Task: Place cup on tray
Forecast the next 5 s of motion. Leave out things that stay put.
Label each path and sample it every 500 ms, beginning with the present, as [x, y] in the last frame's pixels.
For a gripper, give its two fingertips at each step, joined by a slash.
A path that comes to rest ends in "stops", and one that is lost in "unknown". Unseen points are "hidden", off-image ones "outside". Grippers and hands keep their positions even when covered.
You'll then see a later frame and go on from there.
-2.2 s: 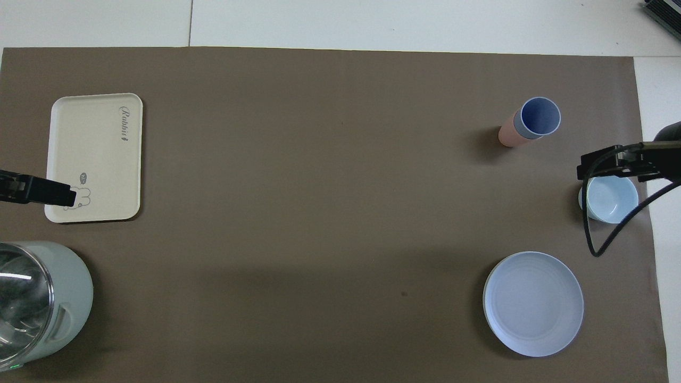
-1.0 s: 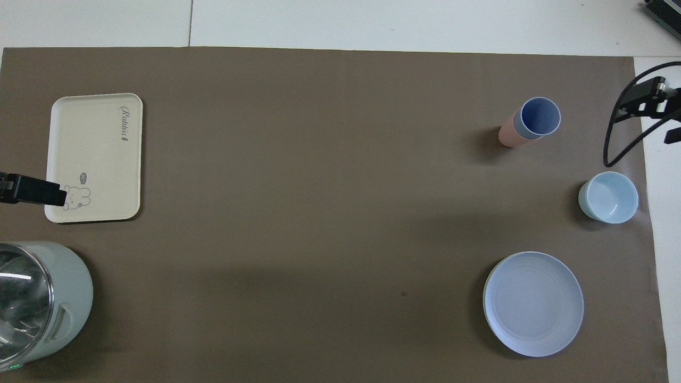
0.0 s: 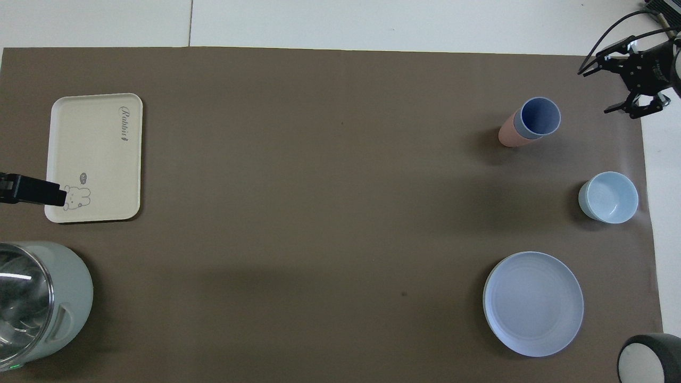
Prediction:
blue cup: [533, 121] [533, 121] [533, 121] [533, 121] [533, 121] [533, 121] [531, 124] [528, 128] [514, 130] [474, 130] [426, 137]
pink cup: [522, 128] [522, 128] [522, 128] [522, 128] [522, 128] [522, 128] [521, 129] [519, 132] [505, 135] [469, 135] [425, 141]
robot's left gripper: [55, 197]/outside [55, 197]/outside [55, 197]/outside [55, 197]/outside [55, 197]/outside [55, 197]/outside [55, 197]/outside [55, 197]/outside [55, 197]/outside [55, 197]/outside [128, 206]/[66, 198]
robot's right gripper: [607, 107]/[587, 74] [572, 121]/[560, 86] [562, 138]/[555, 103] [547, 153]/[538, 119] [541, 149]/[534, 115] [532, 148]/[526, 113] [523, 147]/[519, 113] [515, 152]/[511, 118] [500, 154]/[496, 124] [460, 155]/[454, 121] [420, 170]/[415, 133]

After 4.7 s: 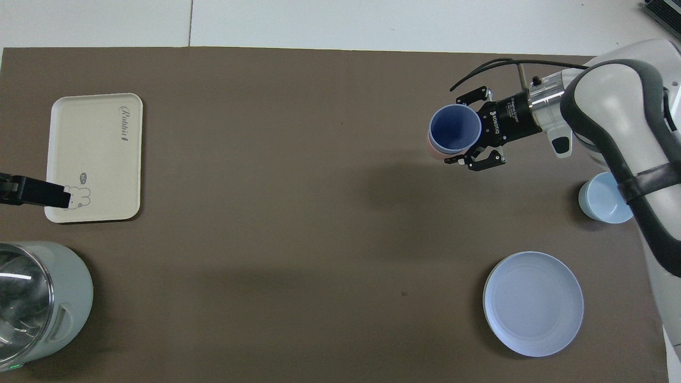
blue cup: [454, 130] [404, 142] [383, 152] [382, 153] [384, 150] [377, 143] [325, 128] [200, 119] [74, 119] [63, 131] [77, 149]
pink cup: [451, 135] [405, 145] [388, 155] [386, 157] [388, 156] [392, 154] [421, 147] [471, 152] [492, 167] [496, 172] [500, 173]
robot's left gripper: [59, 199]/outside [203, 194]/[142, 199] [307, 152]/[266, 181] [368, 144]/[337, 168] [362, 148]/[354, 154] [350, 148]/[347, 149] [304, 134]/[302, 136] [159, 120]/[157, 122] [32, 116]/[30, 117] [28, 127]/[26, 128] [49, 149]/[44, 152]
robot's right gripper: [443, 160]/[437, 125] [402, 176]/[397, 138] [391, 186]/[387, 148] [390, 187]/[385, 149] [391, 186]/[386, 147] [394, 182]/[389, 144] [411, 175]/[408, 137] [483, 174]/[478, 139] [481, 188]/[476, 156] [492, 191]/[488, 161] [504, 195]/[499, 158]

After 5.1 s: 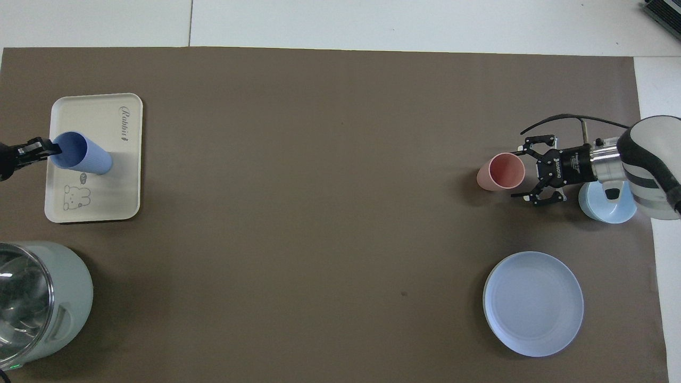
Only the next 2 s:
robot's left gripper: [51, 147]/[39, 152] [39, 130]/outside [81, 168]/[24, 164] [100, 197]/[46, 189] [93, 179]/[34, 175]
robot's right gripper: [510, 194]/[505, 157] [532, 195]/[522, 158] [581, 190]/[552, 161] [591, 190]/[549, 173] [636, 175]/[582, 162]

